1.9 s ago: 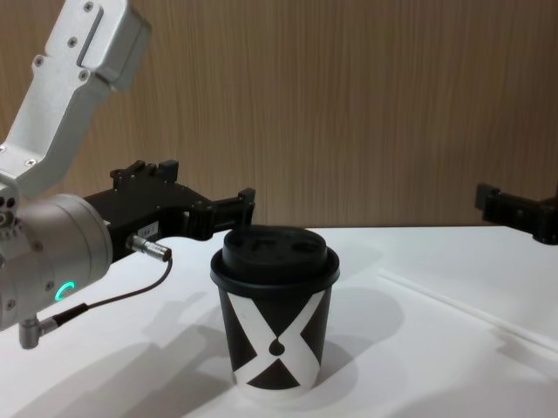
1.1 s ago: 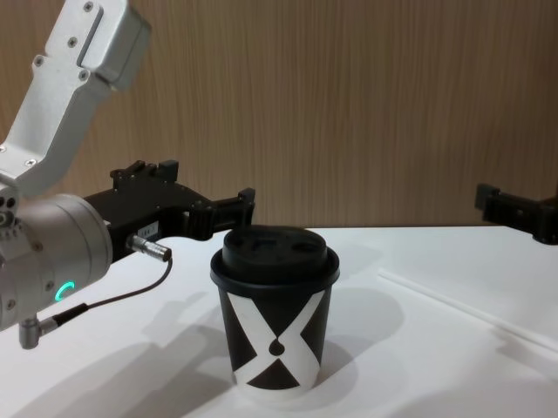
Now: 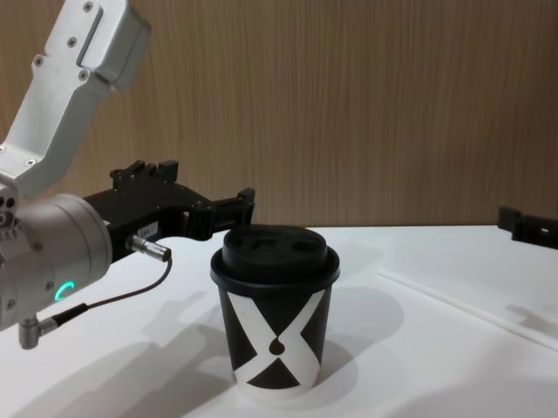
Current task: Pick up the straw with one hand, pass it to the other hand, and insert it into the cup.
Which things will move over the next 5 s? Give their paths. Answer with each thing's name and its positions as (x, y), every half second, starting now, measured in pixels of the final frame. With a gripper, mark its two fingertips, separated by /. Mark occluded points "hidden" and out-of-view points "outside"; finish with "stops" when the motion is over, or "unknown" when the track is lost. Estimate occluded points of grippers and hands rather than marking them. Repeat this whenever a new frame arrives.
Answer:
white straw: (471, 311) (471, 311) (471, 311) (471, 311) (471, 311) (471, 311) (470, 312) (470, 313) (469, 313) (445, 241) (416, 150)
right gripper: (503, 219)/(556, 209) (520, 249)/(556, 231) (521, 266)/(556, 243) (521, 283)/(556, 256) (514, 305)/(554, 274) (506, 327)/(550, 292) (506, 334)/(542, 306) (511, 332)/(531, 316) (516, 330)/(523, 324) (492, 262)/(498, 258) (461, 176)/(467, 175)

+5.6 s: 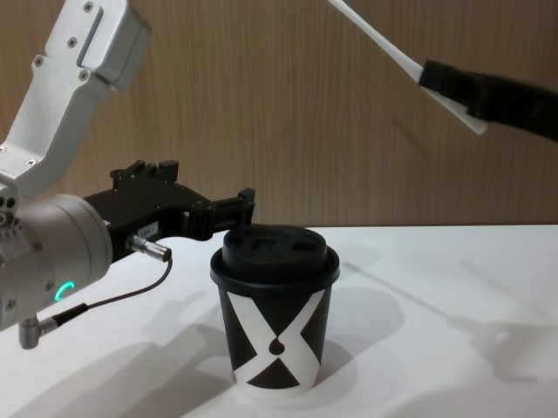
white straw: (382, 41) (374, 29) stops
left gripper: (249, 195)/(173, 166) (249, 195)/(173, 166) (248, 158)/(169, 133) (262, 130)/(181, 111) (287, 128)/(214, 123) (303, 102)/(235, 105) (302, 77)/(235, 82) (294, 75)/(229, 85) (278, 71)/(225, 106) (282, 43)/(245, 102) (298, 25)/(272, 83)
right gripper: (424, 74)/(430, 76) (406, 53)/(412, 57) (401, 49)/(407, 52) stops

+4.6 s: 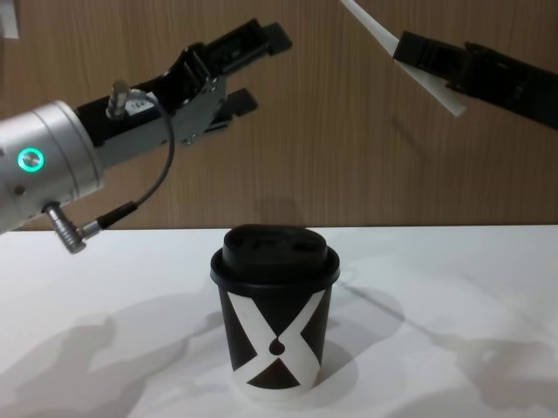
white straw: (372, 27) (372, 27) (372, 27) (372, 27) (372, 27) (372, 27) (372, 26) (373, 25) (364, 23) (350, 22) (306, 35)
left gripper: (283, 37)/(250, 99) (302, 23)/(277, 79) (320, 8)/(305, 58) (336, 0)/(326, 41) (347, 0)/(340, 29) (351, 0)/(350, 12) (349, 0)/(352, 1) (350, 0)/(353, 0) (344, 0)/(347, 0) (331, 0)/(334, 0) (302, 0)/(302, 0)
right gripper: (398, 46)/(405, 50) (398, 46)/(405, 50) (398, 46)/(405, 50) (398, 46)/(405, 50) (398, 46)/(405, 50) (398, 46)/(405, 50) (398, 46)/(405, 50) (394, 44)/(407, 51) (383, 39)/(413, 54) (369, 34)/(422, 57) (367, 33)/(422, 57)

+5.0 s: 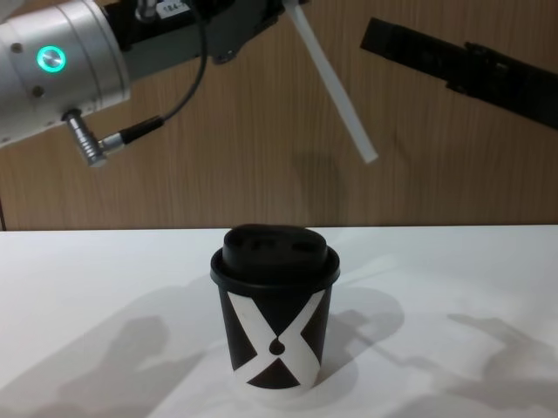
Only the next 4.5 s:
white straw: (306, 35) (289, 70) (275, 86) (270, 102) (269, 118) (270, 136) (281, 155) (303, 180) (312, 200) (321, 220)
left gripper: (302, 0)/(302, 0) (296, 12)/(292, 18) (286, 27)/(281, 33) (282, 42)/(277, 47) (281, 57)/(276, 62) (281, 72)/(276, 77) (291, 86)/(282, 92) (306, 96)/(282, 112) (278, 99)/(247, 134) (250, 102)/(212, 155)
right gripper: (367, 33)/(422, 57) (367, 33)/(422, 57) (367, 33)/(422, 57) (367, 33)/(422, 57) (367, 33)/(422, 57) (367, 33)/(422, 57) (367, 33)/(422, 57) (369, 35)/(424, 59) (377, 43)/(435, 65) (385, 51)/(445, 72)

